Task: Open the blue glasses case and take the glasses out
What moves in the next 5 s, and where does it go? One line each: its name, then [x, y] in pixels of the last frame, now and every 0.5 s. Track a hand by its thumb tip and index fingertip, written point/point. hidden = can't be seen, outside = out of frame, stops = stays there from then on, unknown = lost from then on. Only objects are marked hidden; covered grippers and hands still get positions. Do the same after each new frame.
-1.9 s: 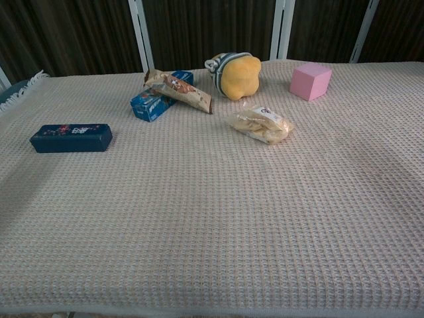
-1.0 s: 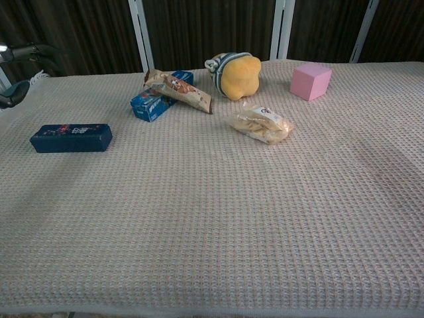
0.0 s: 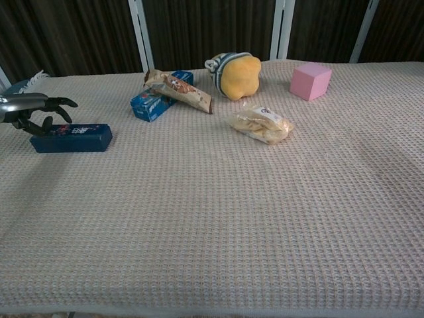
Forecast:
blue glasses case: [72, 138] [76, 146] [86, 153] [102, 154] [106, 151] [104, 150] stops
silver robot hand: [50, 117]/[71, 123] [45, 133]/[63, 139] [49, 149]/[68, 161] [73, 161]/[93, 179] [102, 151]/[121, 167] [111, 141]/[131, 141] [93, 142]/[120, 110] [91, 157]/[120, 113] [107, 165]/[131, 135] [114, 164]/[127, 147] [112, 160]/[124, 149]

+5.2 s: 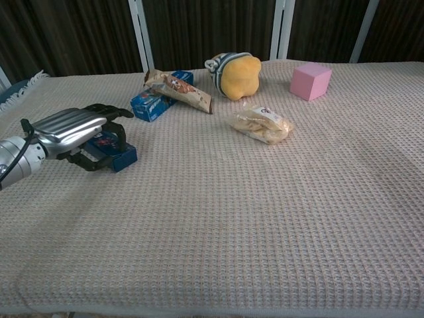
blue glasses case: [104, 147] [105, 146] [108, 144] [114, 143] [117, 144] [117, 144] [114, 144] [102, 150] [92, 163] [87, 174] [86, 174]
wire-rimmed glasses: hidden hidden [103, 148] [103, 148] [103, 148] [103, 148] [101, 149] [97, 152] hidden [101, 170] [102, 170]
silver robot hand: [111, 158]/[123, 150] [116, 147]/[122, 144] [136, 133]/[144, 128] [123, 126]/[141, 119] [92, 120]/[111, 122] [76, 121]/[93, 125] [65, 127]/[81, 133] [54, 143]/[70, 150] [54, 170]/[74, 176] [62, 185]/[87, 193] [81, 180]/[109, 189]

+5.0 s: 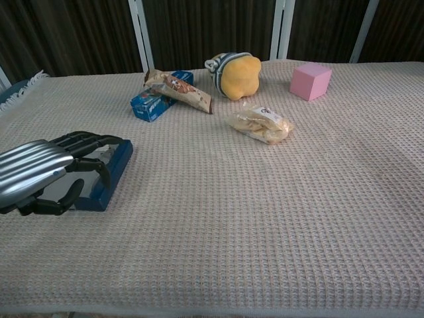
blue glasses case: [86, 174] [86, 174] [87, 183] [92, 196] [105, 199] [123, 192] [128, 189] [128, 189] [128, 189] [128, 189] [126, 185]
wire-rimmed glasses: [102, 170] [102, 171] [103, 176] [108, 183] [118, 181] [123, 178] [124, 176] [124, 176] [124, 176] [124, 176] [123, 173]
silver robot hand: [81, 180]/[109, 189] [59, 181]/[88, 183] [59, 202]/[86, 203] [85, 205]/[113, 206] [119, 192]/[144, 193] [131, 170]/[154, 168] [122, 156]/[140, 145] [117, 156]/[130, 142] [116, 164]/[129, 150] [118, 164]/[126, 155] [120, 158]/[127, 149]

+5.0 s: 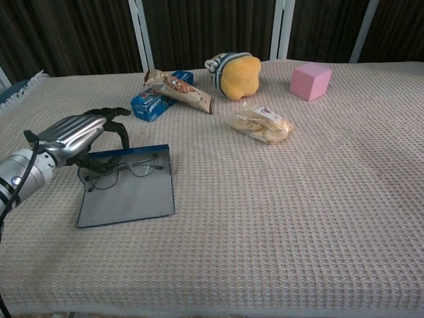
blue glasses case: [126, 185] [125, 172] [124, 167] [123, 158] [122, 156] [120, 146] [122, 152] [123, 158] stops
wire-rimmed glasses: [123, 173] [125, 161] [124, 156] [140, 191] stops
silver robot hand: [120, 158]/[127, 149] [124, 142]/[130, 134] [121, 136]/[127, 129] [117, 129]/[123, 119] [118, 128]/[123, 118] [116, 123]/[121, 107] [112, 134]/[118, 92] [98, 151]/[116, 105] [103, 170]/[126, 116] [125, 198]/[146, 159] [140, 195]/[154, 169]

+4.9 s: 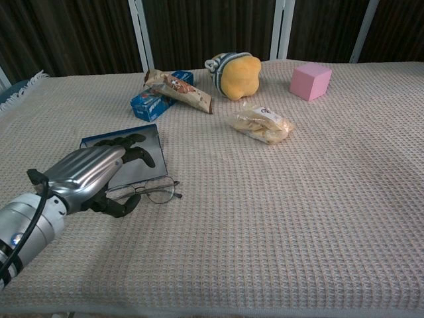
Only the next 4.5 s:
wire-rimmed glasses: [141, 194] [141, 194] [141, 194] [140, 195] [151, 187] [208, 198] [235, 219] [239, 225] stops
silver robot hand: [139, 195]/[154, 166] [142, 195]/[152, 178] [141, 194]/[146, 187] [141, 192]/[143, 189] [150, 184]/[152, 182] [204, 193]/[207, 190] [233, 209]/[244, 194] [227, 200]/[248, 148] [83, 168]/[112, 99] outside

